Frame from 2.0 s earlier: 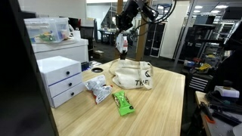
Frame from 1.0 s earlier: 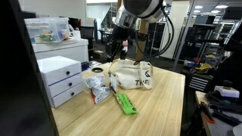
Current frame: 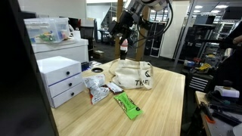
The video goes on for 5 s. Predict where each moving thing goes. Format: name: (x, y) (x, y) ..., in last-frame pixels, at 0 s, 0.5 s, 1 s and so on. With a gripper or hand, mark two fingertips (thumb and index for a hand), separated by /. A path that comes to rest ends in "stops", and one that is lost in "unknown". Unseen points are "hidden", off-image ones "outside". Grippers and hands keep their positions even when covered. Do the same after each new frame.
human hand: outside outside (239, 54)/(240, 58) (240, 54)/(240, 58) outside (238, 53)/(240, 58) (237, 55)/(238, 62) (237, 55)/(238, 62) (237, 56)/(239, 63) (239, 54)/(240, 60) (240, 52)/(240, 55)
gripper: (120, 44)/(110, 42) (131, 50)/(122, 49) (137, 63)/(129, 64) (137, 70)/(126, 70) (138, 69)/(126, 68) (139, 69)/(128, 68) (135, 72)/(124, 71) (130, 74)/(119, 72) (128, 76)/(117, 75) (127, 76)/(121, 76) (130, 74)/(124, 74)

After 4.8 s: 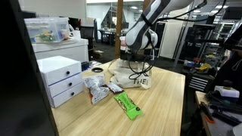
spice jar with silver lid: hidden hidden hidden hidden (129, 57) (123, 61) (117, 65) (116, 74) (116, 88) stops
gripper: (129, 75)/(124, 76) (130, 70)/(124, 70) (134, 66)/(128, 65) (134, 63)/(129, 63) (133, 53)/(128, 52) (124, 44)/(118, 42) (119, 61)/(113, 61) (122, 72)/(116, 73) (123, 67)/(113, 68) (124, 54)/(114, 53) (133, 53)/(123, 51)

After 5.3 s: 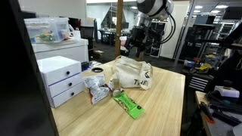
human hand: outside outside outside outside (239, 54)/(240, 60) (236, 55)/(238, 62) (238, 57)/(240, 64) (239, 59)/(240, 66) (237, 58)/(239, 66) (239, 57)/(240, 64) outside
gripper: (137, 58)/(127, 56) (136, 65)/(127, 65) (136, 64)/(127, 63) (141, 63)/(131, 62) (137, 67)/(128, 67) (133, 69)/(123, 69) (128, 69)/(117, 68) (127, 73)/(116, 72) (129, 77)/(119, 76) (125, 77)/(120, 77) (124, 76)/(123, 76)

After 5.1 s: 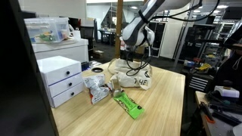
large white and brown snack packet: hidden hidden hidden (132, 44) (123, 43) (117, 54) (115, 66) (114, 79) (114, 92) (118, 100) (122, 109)
gripper: (124, 74)/(123, 74) (129, 65)/(128, 65) (135, 58)/(134, 57) (134, 46)/(133, 46) (122, 42)/(122, 42) (114, 53)/(114, 53) (113, 67)/(112, 67) (115, 68)/(110, 69) (118, 58)/(108, 57) (125, 50)/(115, 47) (135, 54)/(125, 51)

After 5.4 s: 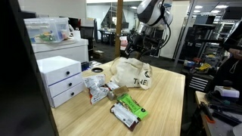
human hand: (239, 53)/(240, 57) outside (240, 40)/(240, 43) outside (237, 52)/(240, 57) (237, 53)/(239, 58) (236, 53)/(238, 60) (235, 54)/(236, 62) (234, 56)/(235, 64) stops
gripper: (137, 61)/(127, 59) (136, 66)/(126, 65) (137, 64)/(128, 62) (143, 62)/(134, 60) (145, 66)/(135, 64) (140, 69)/(131, 68) (136, 70)/(126, 69) (139, 73)/(130, 73) (141, 75)/(132, 77) (138, 78)/(131, 79) (136, 78)/(133, 78)

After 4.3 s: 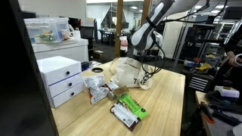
human hand: (234, 57)/(235, 65) (234, 57)/(236, 64) outside (240, 43)/(240, 45) outside outside outside outside outside outside outside
gripper: (139, 77)/(131, 78) (137, 78)/(133, 79) (134, 76)/(133, 76) (132, 68)/(132, 68) (133, 67)/(133, 67) (135, 67)/(132, 67) (136, 65)/(128, 66) (137, 66)/(128, 67) (141, 67)/(130, 67) (143, 70)/(132, 71) (141, 71)/(136, 72)

